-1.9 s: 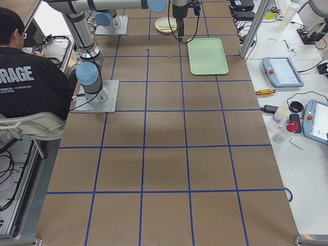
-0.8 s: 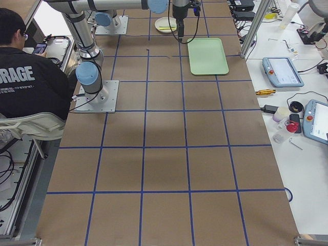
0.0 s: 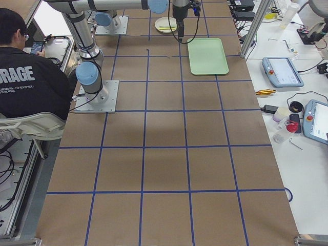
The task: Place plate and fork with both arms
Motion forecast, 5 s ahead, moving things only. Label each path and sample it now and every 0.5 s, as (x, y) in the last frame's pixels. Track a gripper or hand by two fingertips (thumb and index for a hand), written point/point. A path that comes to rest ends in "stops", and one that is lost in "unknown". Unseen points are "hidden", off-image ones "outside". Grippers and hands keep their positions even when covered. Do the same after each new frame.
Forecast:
cream round plate: (166, 25) (166, 25) (166, 25) (166, 25) (166, 25) (166, 25) (169, 23) (180, 23) (190, 23) (199, 36) (207, 48)
yellow plastic fork: (167, 27) (167, 27) (167, 27) (167, 27) (167, 27) (167, 27) (170, 26) (180, 26) (190, 26) (199, 39) (207, 52)
robot's left gripper: outside outside outside outside (170, 6)/(170, 11) (166, 15)/(166, 19) (166, 19)/(166, 20) (171, 18)/(171, 18) (187, 18)/(187, 18) (205, 36)/(205, 36) (209, 46)/(209, 46)

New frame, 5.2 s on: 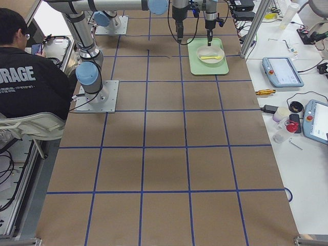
person's hand: (37, 53)/(44, 51) (38, 54)/(44, 51) (38, 54)/(45, 52) (38, 54)/(45, 52) (39, 54)/(45, 52) (38, 51)/(44, 49) (37, 49)/(42, 45) (35, 46)/(40, 42) (29, 42)/(34, 38) (22, 38)/(27, 34) (21, 37)/(25, 33)
robot's left gripper: (209, 45)/(209, 46) (204, 25)/(204, 29) outside/(190, 5) outside/(175, 2) stops
robot's right gripper: (178, 33)/(179, 43) (178, 33)/(179, 43) (178, 33)/(179, 43) (180, 33)/(181, 43) (197, 36)/(200, 45) (207, 47)/(209, 55) (206, 53)/(209, 60) (208, 55)/(209, 59) (208, 57)/(209, 61) (208, 58)/(209, 61) (209, 56)/(209, 58)

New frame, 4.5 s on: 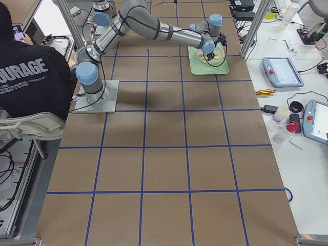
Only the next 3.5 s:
yellow plastic fork: (211, 57) (215, 54) (214, 58) (211, 66) (210, 69) stops
robot's right gripper: (208, 58)/(209, 61) (209, 55)/(210, 57) (211, 57)/(211, 59) (208, 65)/(208, 67) (207, 67)/(208, 69) (204, 55)/(207, 63) (188, 37)/(191, 45) (180, 29)/(182, 38)

